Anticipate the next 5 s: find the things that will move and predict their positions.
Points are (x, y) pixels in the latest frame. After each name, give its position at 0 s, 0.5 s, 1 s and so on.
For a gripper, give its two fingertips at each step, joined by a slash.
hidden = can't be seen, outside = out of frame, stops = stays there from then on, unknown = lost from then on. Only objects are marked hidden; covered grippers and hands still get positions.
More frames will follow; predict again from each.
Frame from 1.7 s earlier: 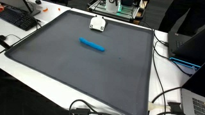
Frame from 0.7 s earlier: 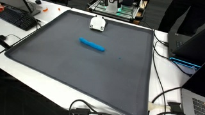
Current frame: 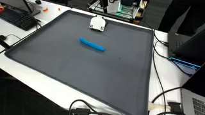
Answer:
white dough scraper: (98, 24) (98, 24) (98, 24) (98, 24) (97, 24) (97, 24) (97, 24) (95, 21) (94, 18) (93, 17) (97, 21)
gripper: (102, 7)/(105, 13) (104, 9)/(105, 15) (102, 13)/(102, 19) (101, 17)/(100, 23) (99, 19)/(99, 25) (99, 22)/(97, 27) (98, 25)/(97, 26) (97, 25)/(97, 26) (94, 23)/(94, 23) (94, 17)/(94, 17) (98, 18)/(98, 18)

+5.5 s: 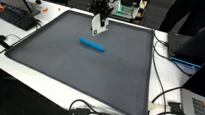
white dough scraper: (100, 25) (101, 31) (101, 34) (102, 36) (101, 39) (99, 42) (98, 45) stops
gripper: (102, 26)/(102, 26) (102, 32)/(103, 32) (102, 33)/(103, 34) (103, 36)/(103, 36) (102, 39)/(103, 39) (101, 42)/(101, 42) (100, 44)/(100, 44) (99, 45)/(100, 45) (99, 46)/(100, 46) (99, 46)/(100, 46) (100, 44)/(100, 44)

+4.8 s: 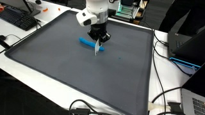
white dough scraper: (98, 47) (101, 45) (104, 43) (104, 41) (101, 39) (97, 37) (95, 39) (94, 40) (94, 41) (94, 42) (94, 43)
gripper: (99, 45)/(100, 45) (101, 43)/(101, 43) (104, 41)/(105, 41) (107, 39)/(107, 39) (103, 36)/(103, 36) (98, 36)/(99, 36) (97, 38)/(97, 38) (95, 39)/(95, 39) (95, 40)/(95, 40) stops

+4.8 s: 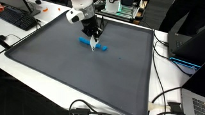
white dough scraper: (94, 43) (95, 43) (95, 42) (96, 41) (97, 39) (96, 37) (91, 35) (90, 36) (89, 39) (89, 40) (90, 40)
gripper: (96, 41)/(96, 41) (96, 41)/(96, 41) (96, 41)/(97, 41) (98, 39)/(99, 39) (99, 38)/(100, 38) (97, 35)/(97, 35) (93, 34)/(93, 34) (91, 36)/(92, 36) (90, 38)/(90, 38) stops

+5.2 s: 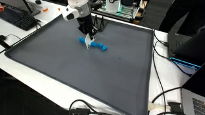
white dough scraper: (90, 41) (90, 40) (91, 40) (93, 38) (94, 36) (92, 35) (90, 33) (87, 32) (85, 35) (83, 37) (83, 39)
gripper: (91, 39)/(92, 39) (92, 39)/(92, 39) (92, 39)/(93, 39) (94, 37)/(94, 37) (95, 35)/(96, 35) (96, 33)/(97, 33) (93, 31)/(93, 31) (88, 32)/(89, 32) (85, 35)/(86, 35) (84, 37)/(84, 37) (84, 38)/(85, 38)

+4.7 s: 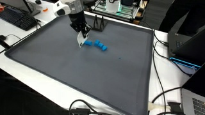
white dough scraper: (83, 38) (83, 39) (84, 40) (84, 40) (85, 39) (86, 37) (86, 31) (88, 25) (93, 20) (96, 17) (97, 16)
gripper: (84, 37)/(84, 38) (84, 38)/(85, 38) (85, 39)/(85, 39) (85, 39)/(86, 39) (87, 39)/(87, 39) (88, 38)/(88, 38) (88, 33)/(88, 33) (89, 25)/(90, 25) (95, 20)/(96, 20) (98, 18)/(99, 18) (99, 18)/(99, 18)

